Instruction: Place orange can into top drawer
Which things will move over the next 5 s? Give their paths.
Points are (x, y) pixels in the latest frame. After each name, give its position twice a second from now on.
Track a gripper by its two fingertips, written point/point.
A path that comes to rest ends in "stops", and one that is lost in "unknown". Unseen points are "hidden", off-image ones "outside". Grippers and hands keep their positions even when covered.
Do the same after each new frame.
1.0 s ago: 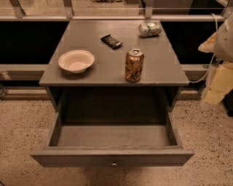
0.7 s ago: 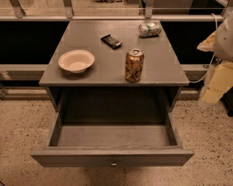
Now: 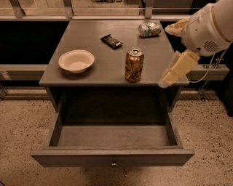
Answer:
orange can: (134, 65) (134, 65) (134, 65) (134, 65) (134, 65) (134, 65) (134, 65) (133, 66) (133, 66) (133, 67) (136, 74)
robot gripper with yellow fingers: (161, 85)/(165, 29) (142, 73)/(148, 25) (127, 67)/(138, 28) (124, 67)/(134, 34) (124, 69)/(133, 35) (125, 70)/(132, 38) (123, 68)/(127, 45) (122, 66)/(125, 49) (122, 65)/(124, 50) (122, 66)/(125, 51) (126, 75)/(127, 58)

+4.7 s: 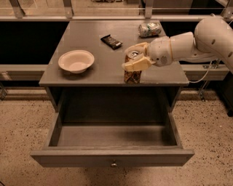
orange can: (133, 67) (138, 77) (144, 88) (142, 89) (138, 99) (132, 110) (131, 112) (130, 111) (129, 113) stops
robot gripper with yellow fingers: (123, 66)/(125, 52) (127, 80)/(128, 61) (133, 95)/(132, 72) (132, 96)/(131, 73) (128, 104)/(129, 85) (124, 112)/(126, 98) (122, 113)/(125, 99) (122, 113)/(124, 99) (121, 118)/(126, 94) (127, 125)/(133, 90) (142, 132)/(148, 92)

